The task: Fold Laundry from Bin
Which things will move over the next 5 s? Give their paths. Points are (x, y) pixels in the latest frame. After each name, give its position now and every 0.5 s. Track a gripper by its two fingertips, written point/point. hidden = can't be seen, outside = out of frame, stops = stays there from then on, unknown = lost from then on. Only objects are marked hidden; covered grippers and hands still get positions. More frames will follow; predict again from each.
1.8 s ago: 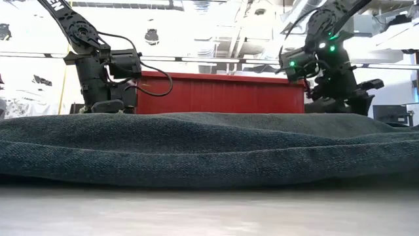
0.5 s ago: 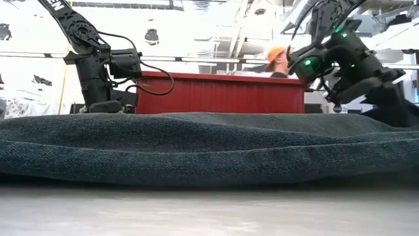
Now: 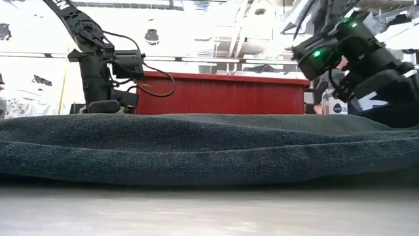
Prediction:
robot's left gripper: (102, 149)/(102, 149) (159, 114)/(159, 114) (120, 135)/(120, 135) (101, 157)/(101, 157) (100, 157)/(100, 157) (101, 157)/(101, 157) (100, 156)/(100, 156) (100, 156)/(100, 156) (100, 156)/(100, 156) (101, 156)/(101, 156) (104, 154)/(104, 154)
robot's right gripper: outside (383, 112)/(387, 105) (326, 84)/(332, 81) (357, 109)/(362, 103) (341, 130)/(345, 126) (400, 134)/(397, 129) outside/(417, 139) (369, 125)/(363, 120) (391, 117)/(391, 116) (378, 114)/(378, 114) (346, 129)/(347, 129)

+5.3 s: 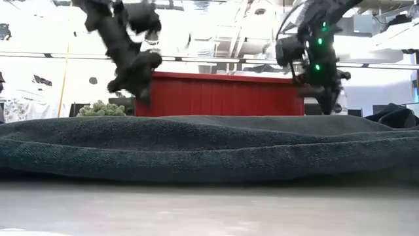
robot's left gripper: (151, 107)/(151, 107) outside outside outside outside outside outside outside outside outside outside
robot's right gripper: (327, 119)/(328, 119) (314, 92)/(315, 92) (298, 99)/(299, 99) (281, 77)/(281, 79) outside outside outside/(400, 143) outside/(363, 137) (377, 122)/(328, 134) (357, 121)/(322, 134) (377, 120)/(331, 134)

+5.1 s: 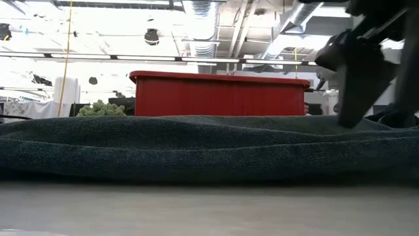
dark denim jeans: (212, 149) (213, 154) (214, 156) (215, 156) (216, 138) (218, 104) (203, 81) (191, 85) (183, 97) (182, 111) (188, 121)
light blue plaid cloth: hidden hidden hidden hidden (389, 163) (386, 159) stops
robot's left gripper: outside outside outside outside outside outside (2, 5)/(2, 5) (68, 20)/(68, 20) (92, 40)/(92, 40) (70, 75)/(70, 75) (78, 81)/(78, 81)
robot's right gripper: (390, 118)/(337, 133) outside/(352, 171) outside/(372, 190) (411, 202)/(408, 201) (385, 115)/(383, 116) (329, 46)/(328, 47) (313, 19)/(313, 20) (272, 26)/(273, 26) (264, 54)/(264, 55) (266, 87)/(266, 87) (271, 97)/(271, 97)

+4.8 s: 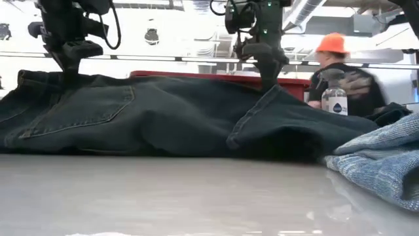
dark denim jeans: (183, 119) (194, 125) (203, 126) (212, 128) (220, 130) (224, 131) (225, 132) stops
robot's left gripper: (71, 79)/(71, 79) (95, 86)/(95, 86) (95, 84)/(99, 89) (117, 95)/(122, 92) (111, 113)/(114, 112) (92, 152)/(93, 153) (86, 154)/(88, 155) (86, 155)/(87, 156) (86, 155)/(87, 156) (88, 155)/(89, 156) (89, 155)/(90, 156)
robot's right gripper: (269, 96)/(269, 96) (272, 98)/(273, 98) (272, 98)/(272, 98) (271, 98)/(271, 98) (277, 94)/(277, 94) (272, 87)/(276, 89) (293, 52)/(295, 58) (304, 97)/(304, 102) (298, 121)/(298, 123) (284, 96)/(285, 97) (285, 116)/(287, 118)

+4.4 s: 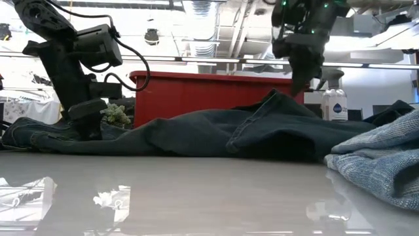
dark denim jeans: (225, 132) (228, 131) (230, 130) (232, 128) (228, 129) (224, 130) (218, 132) (213, 133) (209, 134) stops
robot's left gripper: (87, 155)/(88, 156) (90, 155)/(90, 156) (86, 155)/(87, 156) (84, 155)/(85, 156) (78, 156)/(79, 158) (68, 156)/(70, 158) (77, 146)/(78, 147) (144, 49)/(143, 49) (147, 90)/(147, 90) stops
robot's right gripper: (289, 100)/(289, 100) (288, 109)/(291, 112) (291, 121)/(291, 121) (340, 77)/(340, 77) (365, 71)/(366, 71) (370, 73)/(371, 73) (363, 40)/(375, 40) (294, 47)/(294, 47) (247, 97)/(246, 97) (251, 146)/(243, 137) (257, 173)/(255, 163)

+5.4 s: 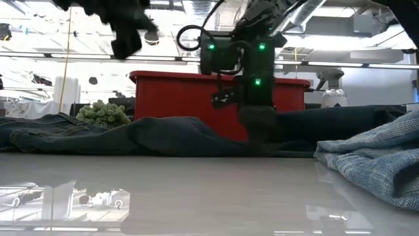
dark denim jeans: (209, 134) (199, 120) (187, 95) (234, 65) (246, 58) (209, 75) (153, 96) (98, 117) (75, 126) stops
light blue plaid cloth: (379, 158) (379, 158) (369, 161) (350, 161) (342, 161) stops
robot's left gripper: (156, 28)/(156, 28) outside outside outside outside outside outside outside outside outside outside
robot's right gripper: (249, 161)/(249, 161) (207, 77)/(207, 77) (201, 14)/(201, 14) outside outside outside outside outside outside (357, 134)/(357, 134) (282, 3)/(282, 3)

